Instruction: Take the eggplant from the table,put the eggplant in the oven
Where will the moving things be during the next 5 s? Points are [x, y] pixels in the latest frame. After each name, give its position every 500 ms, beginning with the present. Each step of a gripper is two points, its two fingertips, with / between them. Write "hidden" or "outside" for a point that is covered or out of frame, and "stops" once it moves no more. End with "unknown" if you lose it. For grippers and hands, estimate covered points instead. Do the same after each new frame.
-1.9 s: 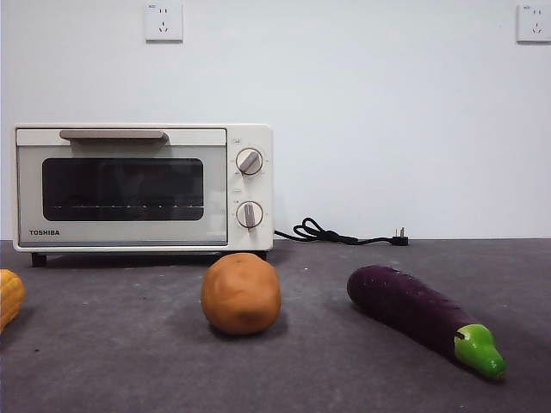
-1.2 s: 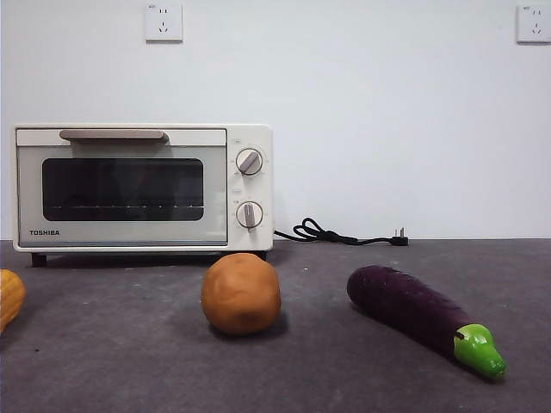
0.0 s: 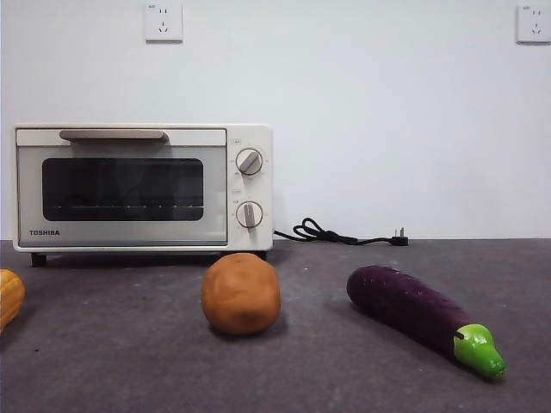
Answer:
left gripper: outside outside outside outside [65, 21]/[64, 19] [69, 64]/[67, 62] [75, 107]/[73, 105] [79, 110]/[77, 108] [85, 111]/[83, 110] [90, 123]/[89, 121] [101, 129]/[100, 127]

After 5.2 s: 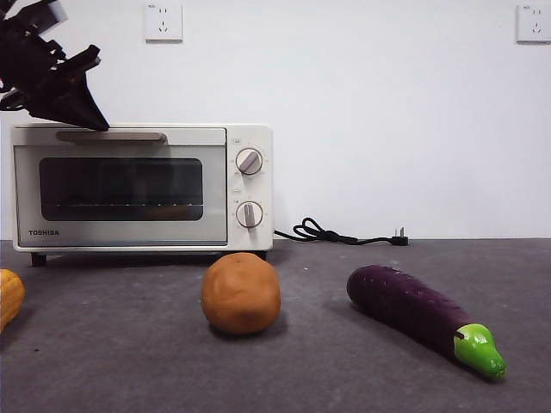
toaster oven door: [120, 186] [113, 188] [105, 204] [102, 234] [101, 251] stops
left gripper: [107, 129]/[105, 127] [131, 143]/[129, 141] [131, 122]/[129, 120] [119, 59]/[117, 58] outside outside outside outside outside outside outside
right gripper: outside outside outside outside outside outside outside outside [400, 32]/[480, 70] [379, 133]/[470, 174] [385, 265]/[488, 289]

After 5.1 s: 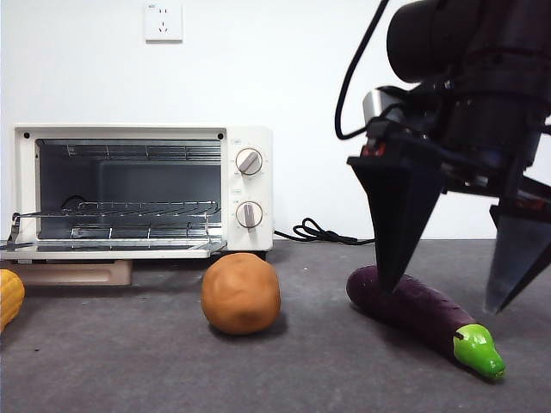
purple eggplant: [422, 316] [422, 316] [422, 316] [416, 302] [408, 285] [230, 55] [87, 122] [81, 153] [146, 176] [169, 177] [169, 198]
right gripper: [387, 292]/[492, 312] [417, 312]/[483, 321] [418, 312]/[482, 322] [425, 312]/[474, 314] [432, 310]/[462, 304] [239, 55]/[276, 78] [73, 115]/[101, 146] [60, 141]/[75, 171] [116, 169]/[127, 191] [143, 160]/[152, 184] [138, 136]/[158, 177]

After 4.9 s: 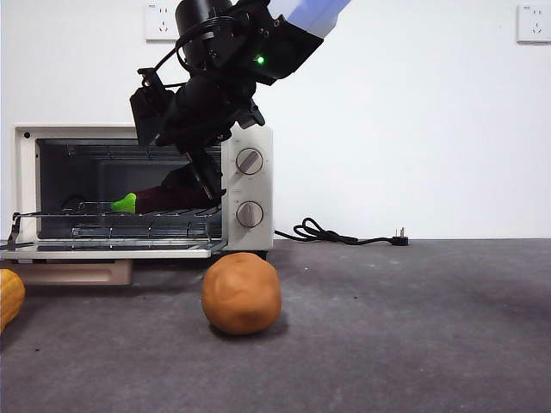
right gripper: [144, 145]/[163, 185] [124, 114]/[148, 155] [127, 53]/[160, 95] outside outside outside outside outside outside outside outside

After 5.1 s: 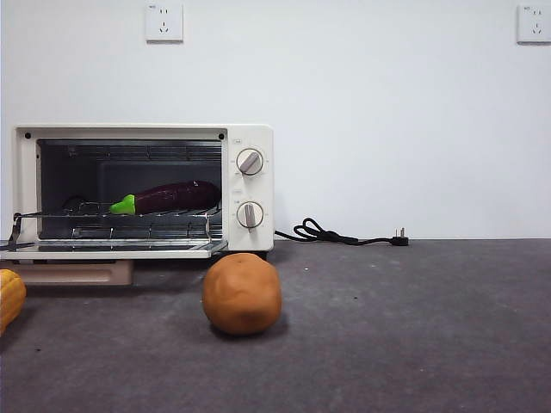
toaster oven door: [101, 251] [101, 251] [101, 251] [101, 251] [101, 251] [102, 242] [104, 222] [109, 193] [117, 186] [122, 186] [122, 186]
purple eggplant: [168, 198] [168, 198] [168, 198] [168, 198] [168, 198] [170, 195] [174, 190] [174, 186] [177, 188] [179, 192] [179, 193]
left gripper: outside outside outside outside outside outside outside [13, 196]/[11, 193] [18, 160]/[16, 159] [20, 130]/[19, 128] [32, 76]/[30, 74]

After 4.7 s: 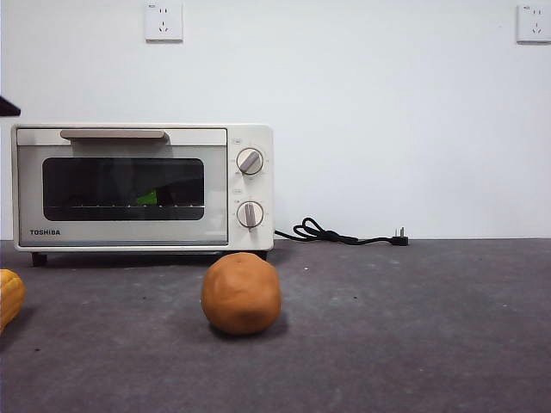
left gripper: [20, 113]/[18, 111] [39, 54]/[37, 52] outside outside outside outside outside outside outside outside outside

